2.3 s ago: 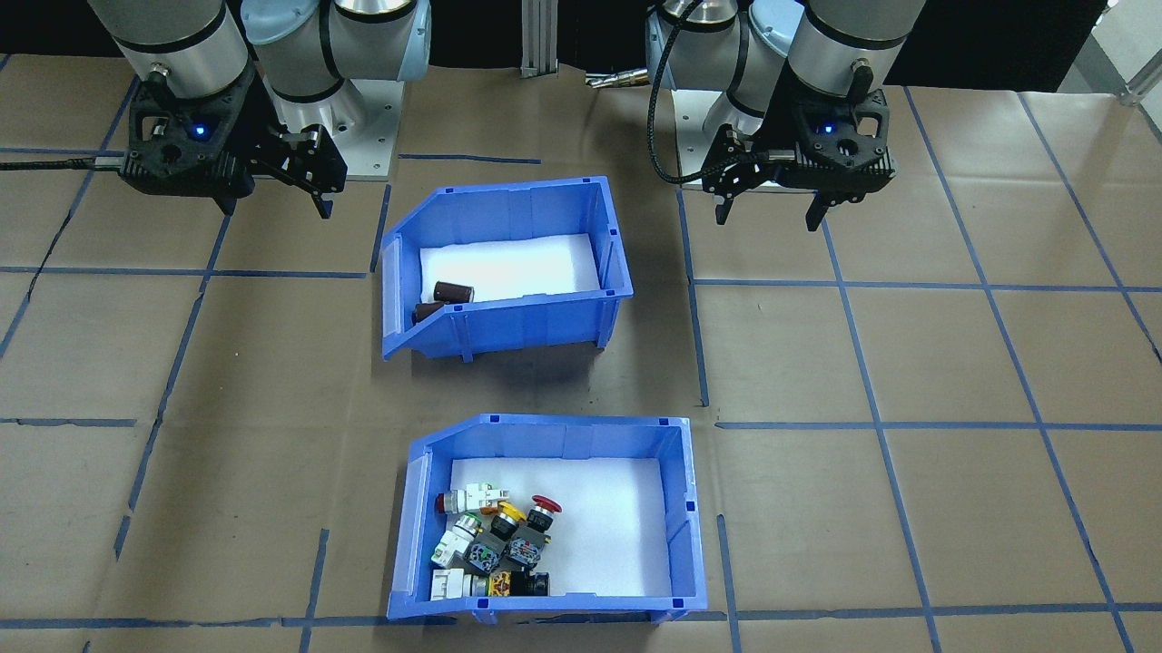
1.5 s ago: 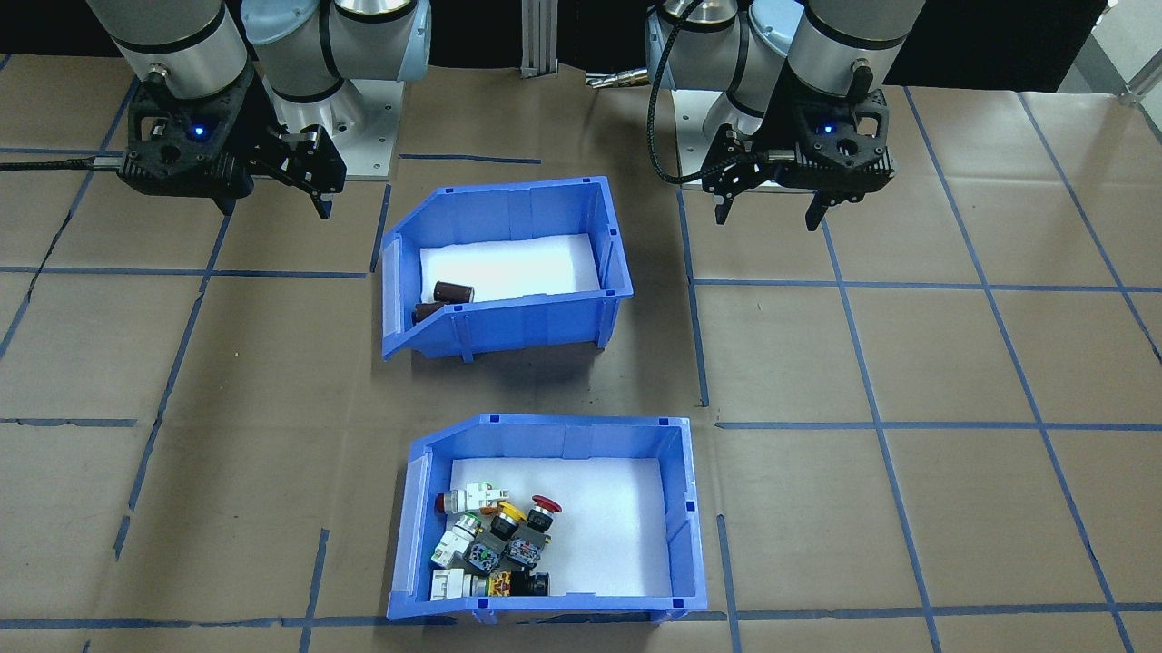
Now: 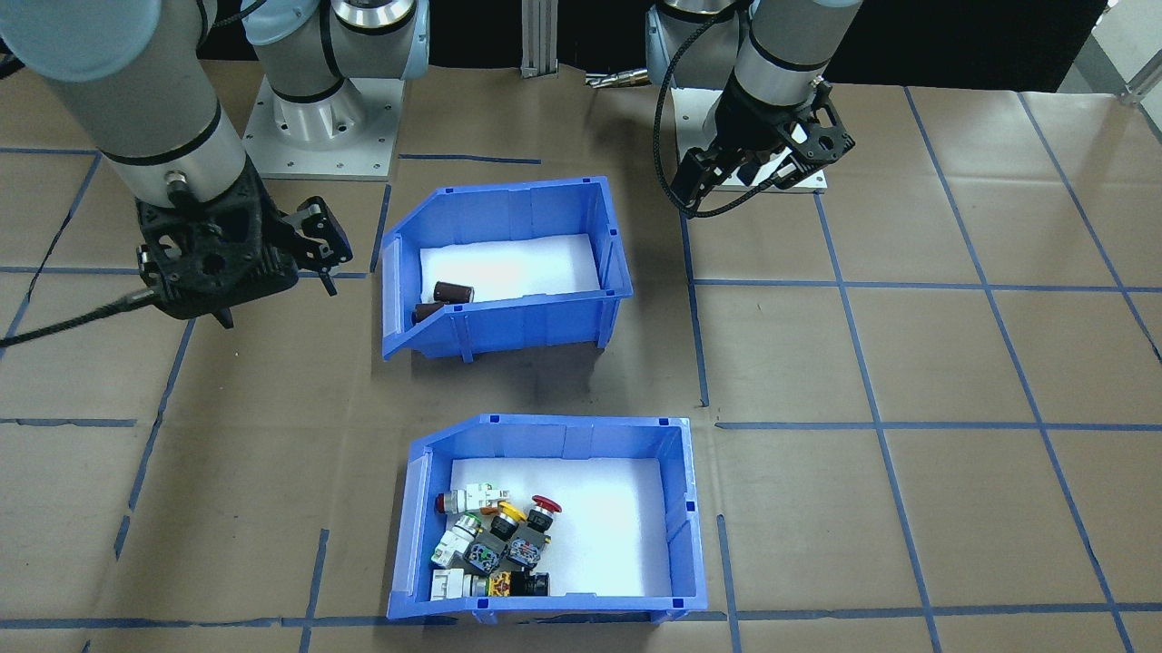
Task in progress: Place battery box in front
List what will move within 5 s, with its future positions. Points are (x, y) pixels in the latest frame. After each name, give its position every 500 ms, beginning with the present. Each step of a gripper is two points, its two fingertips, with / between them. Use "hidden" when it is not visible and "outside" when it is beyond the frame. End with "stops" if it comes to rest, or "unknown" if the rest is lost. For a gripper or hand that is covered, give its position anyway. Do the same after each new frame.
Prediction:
blue bin with dark batteries: (507, 270) (507, 270) (507, 270) (507, 270) (507, 270) (506, 271) (506, 273) (505, 275) (507, 277) (513, 280) (548, 306)
blue bin with push buttons: (548, 517) (548, 517) (548, 517) (548, 517) (548, 517) (544, 518) (535, 520) (525, 521) (455, 531) (312, 550) (229, 525)
robot's left gripper: (743, 184)/(689, 214) (645, 159)/(623, 202) (583, 134)/(577, 183) (546, 149)/(549, 200) (532, 161)/(537, 212) (530, 180)/(535, 227) (527, 199)/(530, 236) (521, 220)/(522, 234) (515, 232)/(515, 232) (514, 228)/(514, 228) (573, 243)/(573, 243)
robot's right gripper: (330, 290)/(235, 319) (433, 345)/(356, 403) (537, 371)/(501, 448) (590, 361)/(580, 438) (588, 387)/(584, 458) (577, 407)/(573, 465) (582, 436)/(581, 451) (580, 441)/(580, 441) (522, 447)/(522, 447) (379, 476)/(379, 476) (245, 427)/(245, 427)

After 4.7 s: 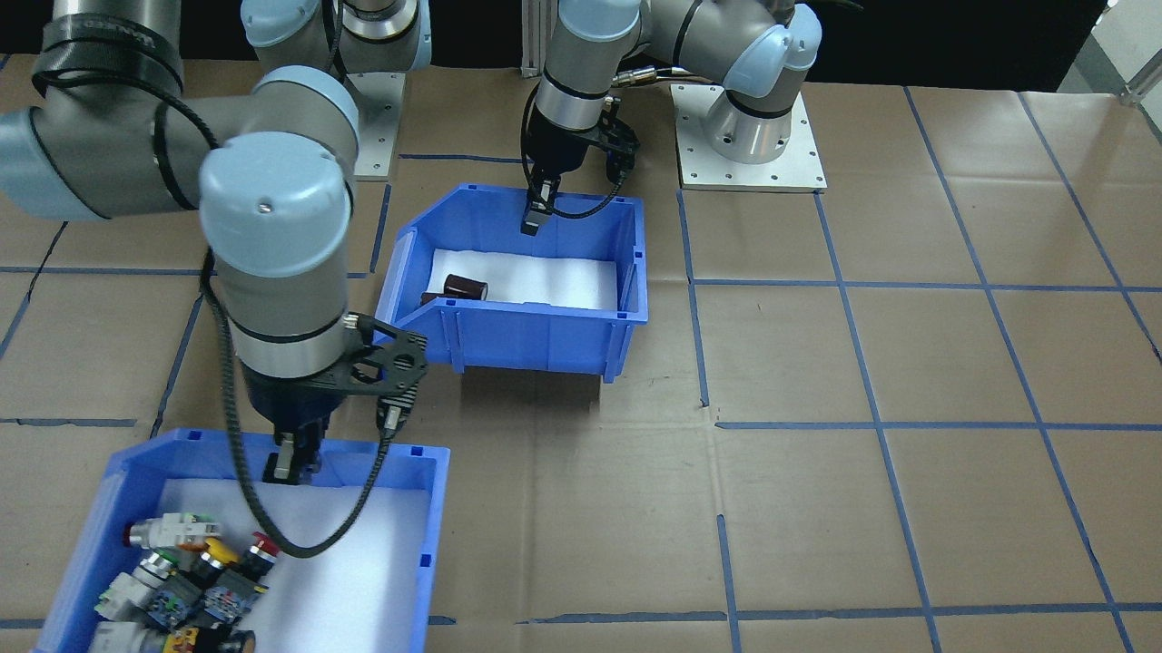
blue bin with dark batteries: (516, 281) (574, 325) (633, 369) (688, 414) (624, 470) (571, 507) (533, 519) (518, 525) (522, 528) stops
blue bin with push buttons: (249, 559) (213, 499) (177, 439) (142, 381) (143, 379) (147, 374) (156, 366) (182, 353) (226, 333) (272, 314) (342, 296)
robot's left gripper: (530, 232)/(530, 232) (612, 257)/(612, 257) (692, 298)/(692, 298) (691, 358)/(691, 358) (639, 409)/(639, 409) (569, 441)/(569, 442) (529, 450)/(529, 451) (529, 422)/(529, 475) (558, 420)/(561, 488) (609, 379)/(599, 450) (742, 332)/(694, 388)
robot's right gripper: (310, 464)/(310, 464) (218, 394)/(218, 394) (187, 331)/(187, 331) (171, 303)/(171, 303) (172, 301)/(172, 301) (174, 298)/(174, 298) (183, 294)/(183, 294) (198, 274)/(198, 274) (236, 255)/(236, 255) (297, 246)/(297, 246) (366, 230)/(366, 230)

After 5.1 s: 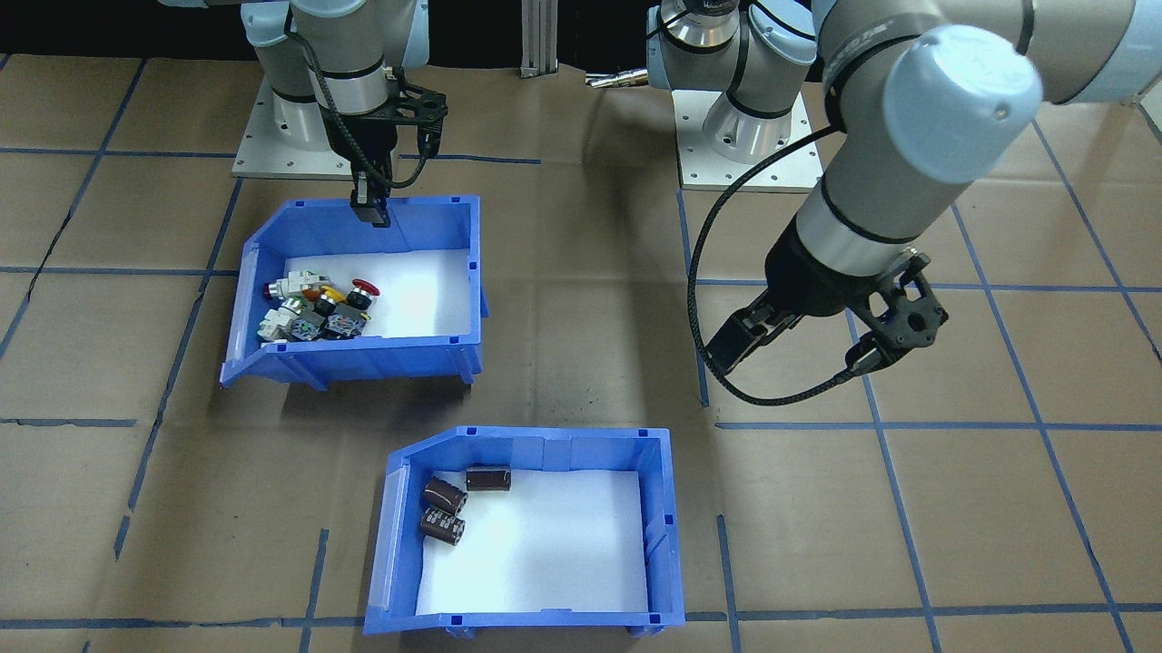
blue bin with push buttons: (360, 292) (401, 277) (447, 284) (470, 289) (475, 291) (478, 295) stops
robot's left gripper: (778, 325)/(718, 369) (874, 290)/(783, 286) (913, 276)/(816, 267) (914, 276)/(818, 267) (914, 276)/(817, 268) (910, 277)/(814, 269) (908, 276)/(813, 269) (907, 280)/(812, 272) (912, 274)/(816, 266) (912, 272)/(816, 264) (906, 280)/(812, 274)
robot's right gripper: (383, 225)/(383, 225) (427, 209)/(427, 209) (465, 214)/(465, 214) (505, 225)/(505, 225) (503, 228)/(503, 228) (508, 235)/(508, 236) (510, 208)/(506, 252) (503, 196)/(496, 238) (469, 189)/(441, 233) (392, 183)/(324, 225) (325, 201)/(233, 214)

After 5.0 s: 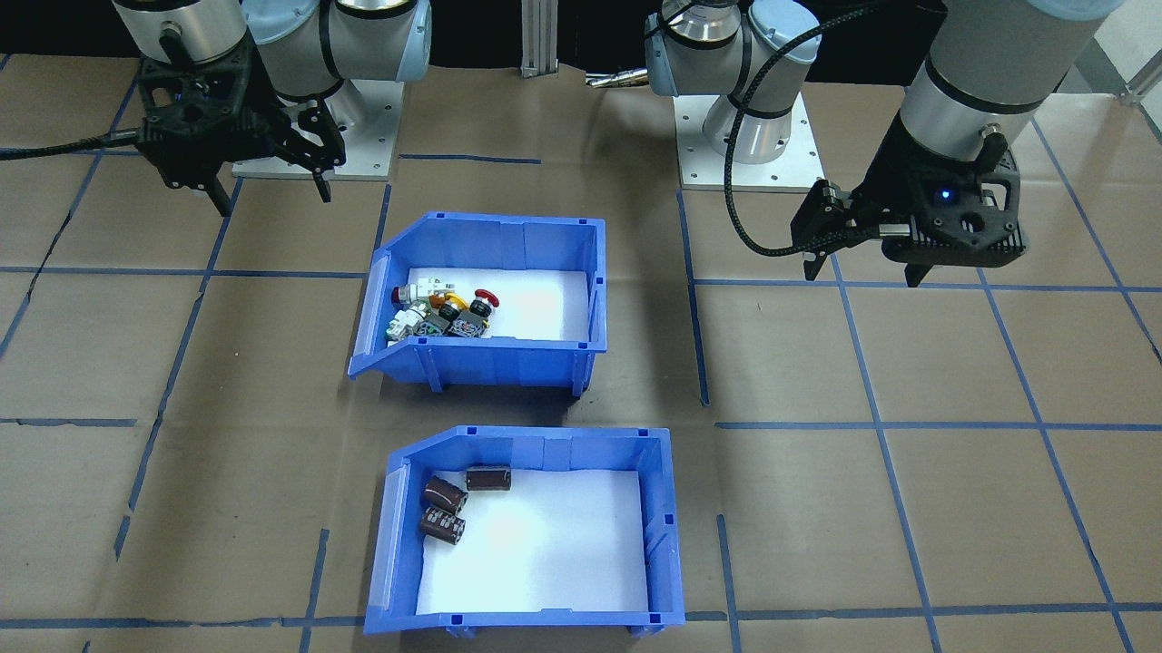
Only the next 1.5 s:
robot's right gripper: (325, 200)/(233, 214) (312, 253)/(220, 249) (307, 278)/(214, 273) (301, 276)/(207, 271)

